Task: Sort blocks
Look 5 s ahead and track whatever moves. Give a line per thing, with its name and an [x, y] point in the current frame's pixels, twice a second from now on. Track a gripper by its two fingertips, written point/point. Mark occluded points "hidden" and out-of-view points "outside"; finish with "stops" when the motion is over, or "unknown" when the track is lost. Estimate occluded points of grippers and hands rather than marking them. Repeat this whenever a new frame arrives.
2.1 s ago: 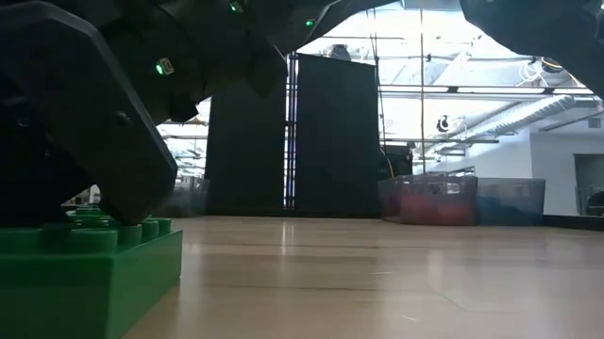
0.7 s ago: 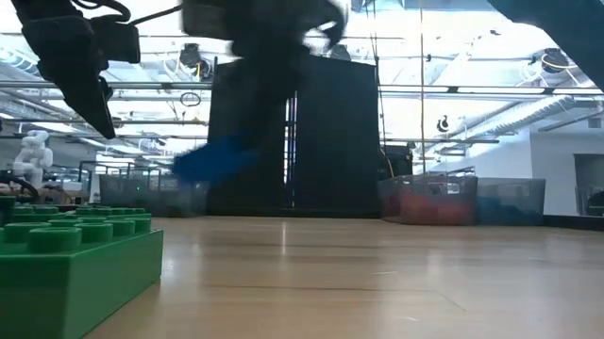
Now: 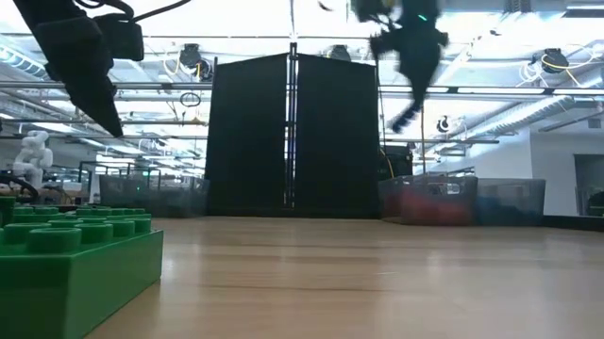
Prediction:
blue block: [406, 117] [463, 155] [479, 174] [505, 195] [512, 197] stops
green rectangular block: [68, 273] [68, 273] [68, 273] [68, 273] [68, 273] [68, 273] [68, 273] [68, 273] [75, 261] [99, 234] [142, 228]
robot's left gripper: [120, 135]/[117, 122] [133, 129]/[134, 113] [134, 129]/[137, 114] stops
robot's right gripper: [415, 105]/[413, 106] [470, 151]/[475, 148] [473, 167]/[483, 162] [387, 96]/[394, 109] outside outside/[179, 11] [147, 55]/[107, 47] [93, 112]/[30, 84] [80, 204]/[11, 165] [115, 221]/[118, 205] [165, 170]/[169, 167]

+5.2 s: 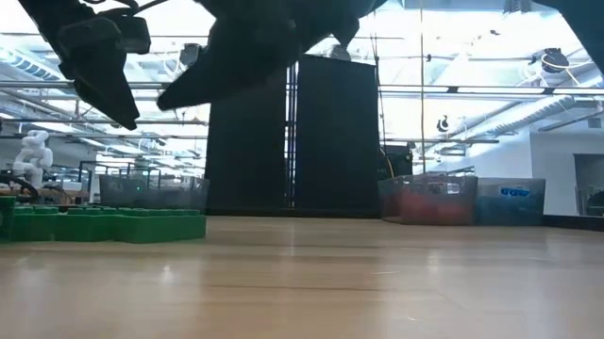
green rectangular block: [160, 226] [160, 226] [160, 226] [173, 227] [196, 100] [255, 71] [246, 49] [240, 34] [238, 31] stops
robot's left gripper: [134, 129]/[138, 117] [135, 128]/[139, 117] [135, 128]/[140, 116] [135, 128]/[140, 117] [180, 94]/[190, 65] [210, 39]/outside [212, 55]/[225, 10] [220, 60]/[233, 13] [228, 46]/[236, 1] [230, 35]/[234, 6] [230, 32]/[234, 15]
robot's right gripper: [164, 106]/[161, 110] [171, 169]/[155, 163] [174, 223]/[156, 207] [188, 252]/[182, 247] [196, 109]/[198, 113] [252, 80]/[255, 78] [245, 48]/[247, 44] [235, 35]/[237, 31] [236, 38]/[238, 34] [233, 31]/[235, 27] [232, 32]/[234, 29]

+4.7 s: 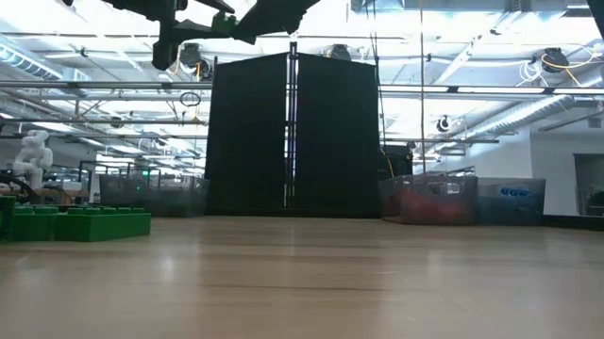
green rectangular block: [236, 27] [234, 27] [226, 42] [188, 117] [154, 158] hidden hidden hidden hidden hidden hidden
green rectangular block: [103, 224] [103, 224] [103, 224] [103, 224] [103, 224] [103, 224] [103, 224] [107, 224] [131, 226] [171, 227] [186, 225]
robot's left gripper: [230, 34]/[234, 12] [231, 31]/[234, 16] [229, 42]/[232, 32] [177, 109]/[185, 106] [151, 160]/[167, 160] [183, 162]/[207, 153] [152, 117]/[174, 100] [134, 121]/[156, 104] stops
robot's right gripper: [234, 33]/[236, 29] [232, 32]/[234, 28] [237, 41]/[239, 35] [259, 74]/[265, 62] [270, 86]/[274, 75] [257, 64]/[250, 73] [132, 55]/[131, 73] [51, 149]/[62, 151] [115, 237]/[106, 231] [176, 256]/[153, 254] [220, 228]/[190, 227]

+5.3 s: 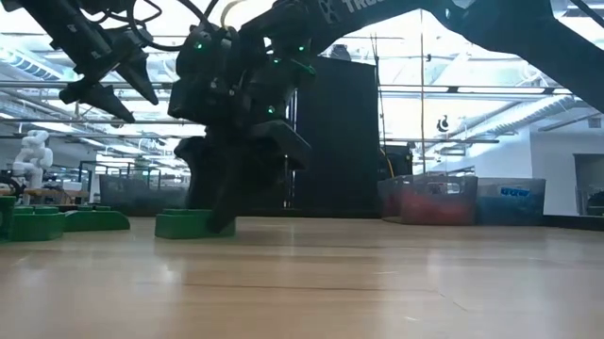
green rectangular block: [194, 224] [210, 169] [225, 114] [241, 58] [238, 65] [239, 67] [235, 77] [178, 138] hidden hidden hidden
robot's left gripper: [133, 121]/[156, 104] [141, 116]/[164, 98] [185, 72]/[198, 41] [215, 74]/[227, 42] [234, 79]/[245, 48] [239, 70]/[242, 62] [233, 81]/[237, 74] [174, 135]/[181, 133] [158, 162]/[184, 159] [160, 172]/[179, 163] [99, 171]/[104, 168]
robot's right gripper: [213, 229]/[189, 224] [220, 205]/[211, 206] [248, 93]/[247, 93] [241, 64]/[244, 64] [240, 68]/[242, 68] [241, 70]/[243, 69] [243, 73]/[245, 71] [258, 90]/[263, 86] [267, 96]/[268, 95] [279, 67]/[270, 77] [293, 52]/[283, 66]

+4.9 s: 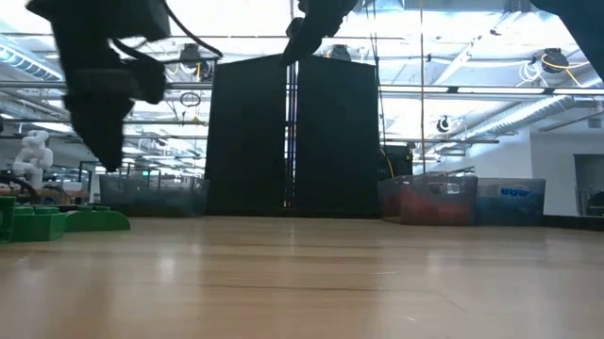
green curved block: [93, 219] [93, 219] [93, 219] [93, 219] [73, 207] [81, 199] [96, 192] [129, 154] [187, 69] [235, 1] hidden
robot's left gripper: [114, 172]/[121, 167] [32, 166]/[31, 162] outside outside outside outside/[3, 146] [10, 157]/[20, 141] [76, 135]/[91, 116] [142, 66]/[159, 28] [153, 35]/outside [179, 1]/outside
robot's right gripper: [290, 52]/[280, 65] [254, 30]/[241, 49] [137, 70]/[145, 84] [84, 169]/[95, 168] [86, 208]/[94, 196] [81, 226]/[87, 214] [80, 222]/[84, 220] [149, 172]/[150, 172] [222, 38]/[221, 40] outside/[238, 1] outside

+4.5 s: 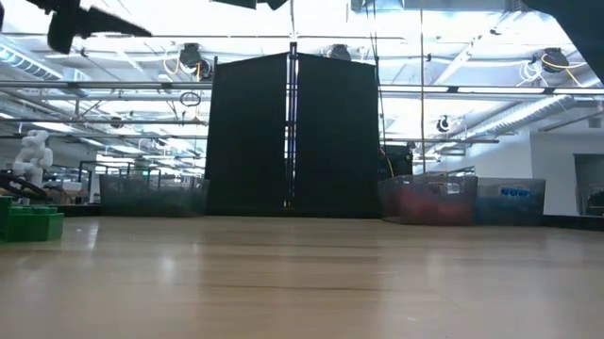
robot's left gripper: [153, 35]/outside [179, 1]/outside outside outside outside outside outside [211, 4]/outside stops
robot's right gripper: outside/[238, 1] outside outside outside outside [222, 11]/[221, 12] [239, 26]/[238, 26] [242, 6]/[241, 6] outside outside outside

